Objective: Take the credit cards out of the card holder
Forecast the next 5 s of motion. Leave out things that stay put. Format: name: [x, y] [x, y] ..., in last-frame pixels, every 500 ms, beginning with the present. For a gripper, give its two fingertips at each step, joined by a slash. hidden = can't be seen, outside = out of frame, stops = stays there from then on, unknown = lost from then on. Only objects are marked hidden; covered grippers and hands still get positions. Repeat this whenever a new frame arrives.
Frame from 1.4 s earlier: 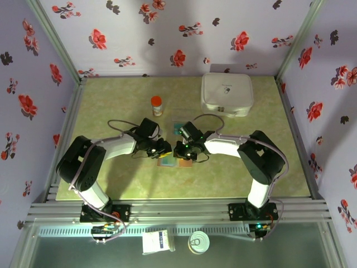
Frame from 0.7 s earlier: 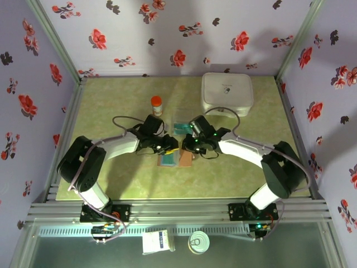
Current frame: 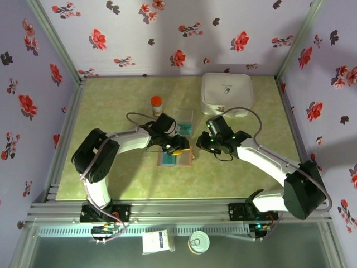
robot's left gripper: [182, 151]/[189, 148] [178, 147]/[183, 144] [162, 151]/[164, 149] [161, 154]/[163, 153] [161, 154]/[162, 154] [161, 154]/[162, 154] [162, 150]/[163, 150] [166, 152]/[166, 152] stops
robot's right gripper: [198, 142]/[201, 144] [191, 144]/[193, 145] [174, 147]/[177, 148] [171, 153]/[174, 154] [170, 154]/[174, 155] [173, 154]/[176, 154] [172, 151]/[175, 151] [175, 152]/[179, 153] [175, 153]/[178, 154] [174, 153]/[176, 153] [177, 151]/[178, 151]

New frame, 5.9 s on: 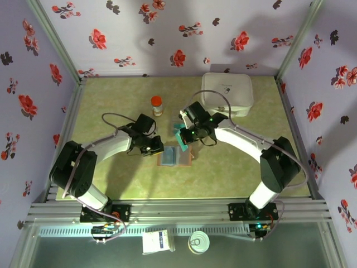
teal credit card: [181, 141] [186, 130] [183, 123] [182, 123] [182, 126] [182, 127] hidden [182, 127] stops
robot's left gripper: [161, 149]/[162, 149] [157, 155]/[158, 154] [156, 157]/[157, 157] [156, 159]/[157, 159] [157, 159]/[157, 158] [158, 159]/[159, 159] [160, 153]/[160, 152] [159, 156]/[159, 156] stops
robot's right gripper: [182, 137]/[183, 137] [183, 127]/[183, 127] [183, 118]/[183, 117] [180, 121]/[180, 121] [181, 124]/[181, 122] [177, 121]/[179, 118] [172, 138]/[175, 137] [171, 148]/[174, 148] [167, 151]/[171, 152] [168, 154]/[171, 155] [171, 154]/[174, 155]

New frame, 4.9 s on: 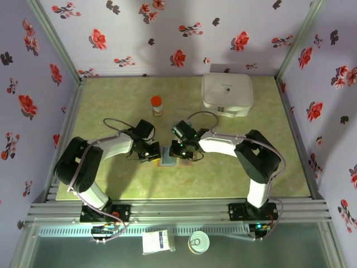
robot's left gripper: [159, 156]/[159, 156] [159, 156]/[159, 156] [159, 150]/[161, 150] [164, 153]/[167, 152] [168, 153]/[170, 152] [176, 150]/[179, 149] [180, 153]/[188, 150] [175, 150]/[183, 147] [160, 151]/[165, 149] [161, 153]/[164, 151] [161, 155]/[163, 154]
robot's right gripper: [170, 154]/[174, 155] [172, 155]/[175, 156] [173, 156]/[176, 156] [174, 156]/[176, 157] [174, 153]/[177, 154] [190, 144]/[193, 145] [196, 145]/[199, 146] [193, 146]/[196, 147] [176, 147]/[180, 148] [171, 151]/[175, 152] [170, 152]/[173, 152]

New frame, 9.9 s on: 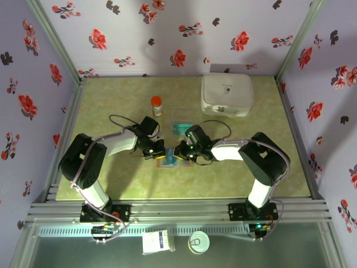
blue credit card: [171, 156] [176, 154] [182, 150] [186, 143] [186, 132] [183, 118] [182, 119] [182, 117] [183, 117] [182, 120] [182, 120]
robot's left gripper: [164, 155]/[164, 155] [164, 154]/[164, 154] [164, 154]/[165, 154] [162, 150]/[164, 149] [153, 151]/[155, 150] [152, 151]/[154, 150] [151, 152]/[153, 151] stops
robot's right gripper: [173, 153]/[174, 154] [180, 152]/[181, 152] [184, 146]/[185, 146] [185, 139]/[185, 139] [187, 128]/[187, 128] [182, 113]/[182, 113] stops

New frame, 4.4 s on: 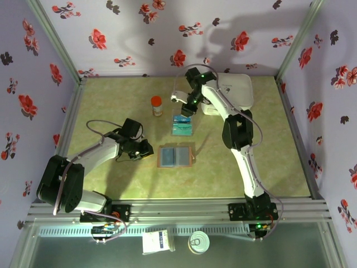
robot's left gripper: [149, 153]/[151, 152] [149, 153]/[151, 152] [150, 153]/[152, 152] [155, 151]/[156, 151] [160, 153]/[160, 153] [159, 154]/[159, 154] [158, 155]/[158, 155] [158, 155]/[158, 155] [158, 155]/[158, 155] [158, 151]/[160, 150] [164, 154]/[168, 152]
robot's right gripper: [182, 115]/[183, 112] [182, 111]/[182, 111] [183, 114]/[183, 114] [181, 111]/[182, 109] [179, 135]/[180, 135] [169, 147]/[172, 148] [166, 153]/[168, 153] [169, 155]/[172, 156] [172, 155]/[175, 155] stops

